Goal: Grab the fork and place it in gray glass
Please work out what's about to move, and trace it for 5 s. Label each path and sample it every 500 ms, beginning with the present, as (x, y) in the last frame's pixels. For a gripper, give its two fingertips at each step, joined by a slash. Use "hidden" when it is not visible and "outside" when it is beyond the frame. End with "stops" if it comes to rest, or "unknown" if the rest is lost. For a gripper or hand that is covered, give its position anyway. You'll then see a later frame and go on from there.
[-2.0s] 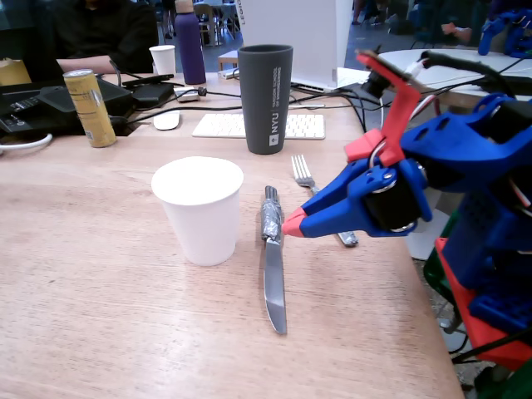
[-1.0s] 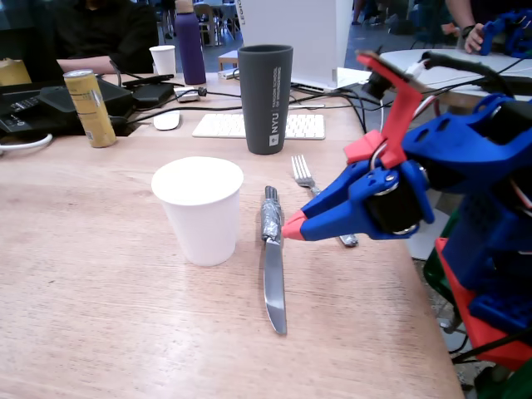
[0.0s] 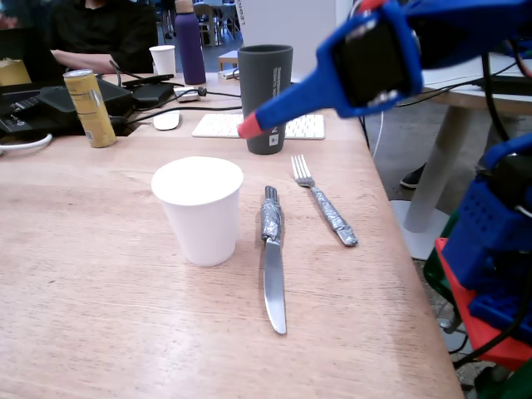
gripper: (251, 132)/(251, 132) (304, 184)/(304, 184) (362, 164)/(362, 164) (369, 180)/(369, 180) (351, 174)/(351, 174) (349, 175)/(349, 175) (349, 176)/(349, 176) (349, 176)/(349, 176) (353, 187)/(404, 185) (349, 207)/(399, 201) (348, 213)/(399, 205)

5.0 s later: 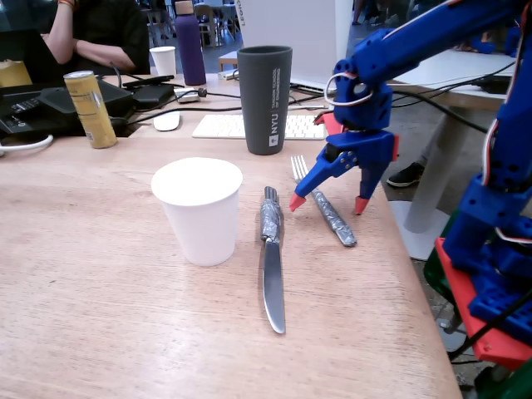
silver fork with taped handle: (324, 202) (334, 196) (344, 189) (353, 183) (337, 134) (320, 84) (303, 35) (281, 2) (293, 3) (287, 7) (270, 21)
gripper: (348, 213)/(399, 205) (350, 218)/(386, 213) (344, 214)/(350, 213) (350, 185)/(356, 184) (347, 135)/(353, 135) (340, 100)/(346, 100) (300, 27)/(306, 27) outside outside outside (275, 22)/(279, 22)

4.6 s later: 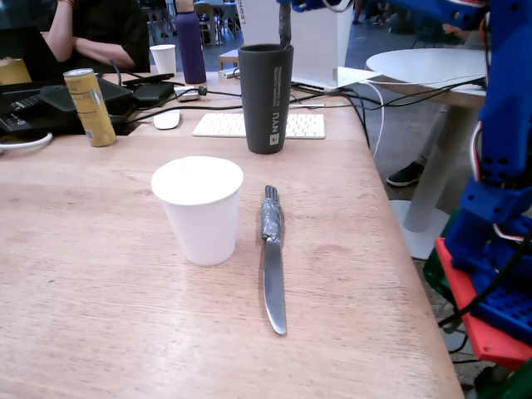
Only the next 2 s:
silver fork with taped handle: (285, 8) (266, 24) (253, 43) (265, 69) (274, 90)
gripper: (284, 4)/(288, 4) (265, 23)/(270, 23) (251, 43)/(256, 43) (253, 46)/(281, 44) (276, 23)/(307, 21)

